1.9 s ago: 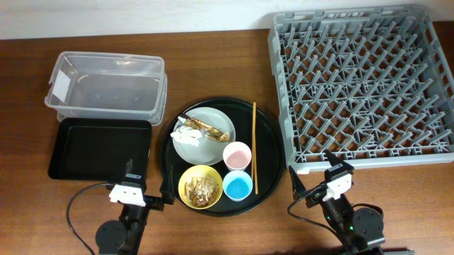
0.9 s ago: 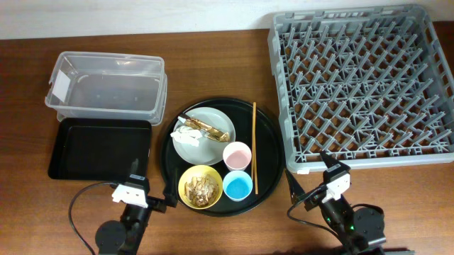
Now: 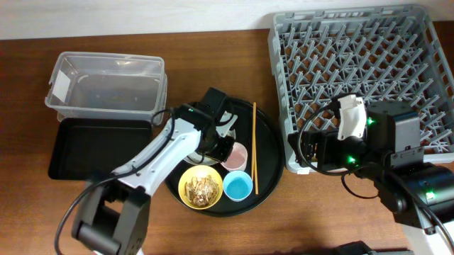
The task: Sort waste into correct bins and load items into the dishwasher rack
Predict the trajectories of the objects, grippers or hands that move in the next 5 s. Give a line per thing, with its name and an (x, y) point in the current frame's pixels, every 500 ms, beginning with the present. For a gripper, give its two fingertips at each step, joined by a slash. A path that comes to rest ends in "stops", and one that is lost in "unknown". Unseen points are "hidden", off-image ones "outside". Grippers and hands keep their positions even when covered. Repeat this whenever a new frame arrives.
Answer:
pink cup: (234, 157) (224, 107) (237, 99) (306, 114) (323, 125) stops
blue cup: (238, 186) (238, 186) (238, 186) (238, 186) (238, 186) (241, 156) (245, 119) (321, 99) (374, 114) (360, 123) (360, 123)
yellow bowl: (201, 187) (201, 187) (201, 187) (201, 187) (201, 187) (201, 187) (201, 187) (201, 187) (201, 187) (200, 185) (138, 144)
food scraps: (201, 191) (201, 191) (201, 191) (201, 191) (201, 191) (201, 191) (201, 191) (201, 191) (201, 191) (201, 189) (129, 157)
robot's left gripper: (220, 150)/(227, 153) (207, 96)/(207, 96) (218, 99)/(219, 98) (177, 115)/(201, 110) (218, 149)/(233, 155) (229, 128)/(229, 128) (222, 104)/(222, 104) (190, 112)/(215, 110) (190, 115)/(217, 114) (225, 188)/(226, 188) (133, 122)/(133, 122)
robot's right gripper: (291, 137)/(326, 133) (263, 124)/(287, 106) (235, 114)/(241, 102) (333, 117)/(353, 122) (320, 100)/(356, 109) (305, 122)/(338, 122) (234, 122)/(243, 102) (359, 106)/(373, 113) (353, 110)/(382, 126) (351, 106)/(383, 124) (351, 107)/(383, 124)

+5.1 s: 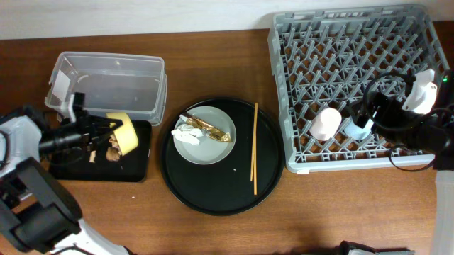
yellow bowl: (123, 133) (125, 129) (215, 191) (214, 190) (214, 190) (214, 190) (214, 190) (214, 190) (214, 190) (214, 190) (231, 168)
gold wrapper: (206, 127) (206, 127) (206, 127) (212, 132) (187, 111) (162, 89) (135, 92) (130, 94) stops
crumpled white napkin: (187, 134) (187, 134) (187, 134) (189, 137) hidden hidden (137, 96) stops
robot's left gripper: (121, 120)/(121, 120) (123, 120)/(123, 120) (226, 186)/(239, 192) (191, 136)/(192, 136) (121, 74)/(157, 72) (202, 111)/(202, 111) (109, 81)/(147, 77) (46, 101)/(112, 99) (118, 154)/(161, 160) (127, 160)/(166, 164) (126, 160)/(165, 164)
robot's right gripper: (351, 107)/(383, 124) (350, 107)/(382, 125) (350, 108)/(382, 126) (350, 108)/(381, 126) (349, 109)/(381, 127) (348, 112)/(380, 130) (348, 113)/(380, 132) (348, 113)/(380, 132) (348, 114)/(379, 132) (348, 105)/(378, 124) (234, 193)/(238, 192)

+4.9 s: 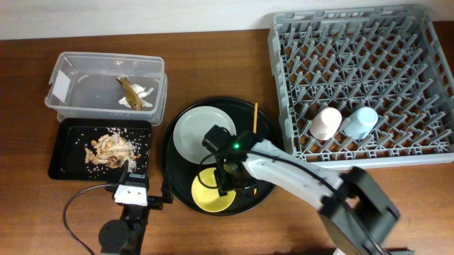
yellow bowl: (214, 190) (283, 107) (303, 92) (323, 77) (326, 76) (325, 78) (325, 87) (326, 91) stops
grey plate: (204, 135) (204, 135) (204, 135) (204, 135) (204, 135) (280, 77) (343, 45) (362, 43) (367, 37) (366, 50) (367, 52)
robot's right gripper: (223, 189)/(245, 185) (371, 62)/(371, 62) (391, 73)/(391, 73) (359, 78)/(359, 78) (237, 125)/(256, 119) (248, 115)/(248, 115) (394, 68)/(397, 69) (365, 64)/(386, 69) (354, 62)/(364, 78) (365, 67)/(365, 68) (267, 97)/(281, 97)

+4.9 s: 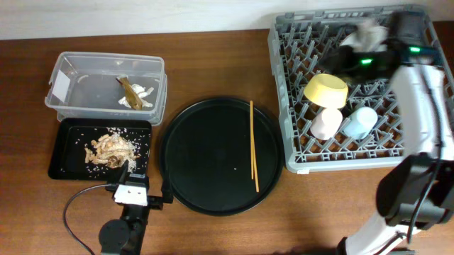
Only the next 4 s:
wooden chopstick: (252, 140) (252, 140) (277, 117) (295, 103) (294, 110) stops
wooden chopstick: (255, 153) (255, 153) (256, 153) (257, 153) (265, 146) (296, 113) stops
robot's right gripper: (319, 62)/(330, 67) (251, 151)/(257, 151) (268, 126)/(269, 126) (282, 109)/(297, 107) (260, 143)/(260, 143) (269, 101)/(304, 91) (313, 168)/(352, 157) (295, 165)/(329, 152) (295, 165)/(328, 152)

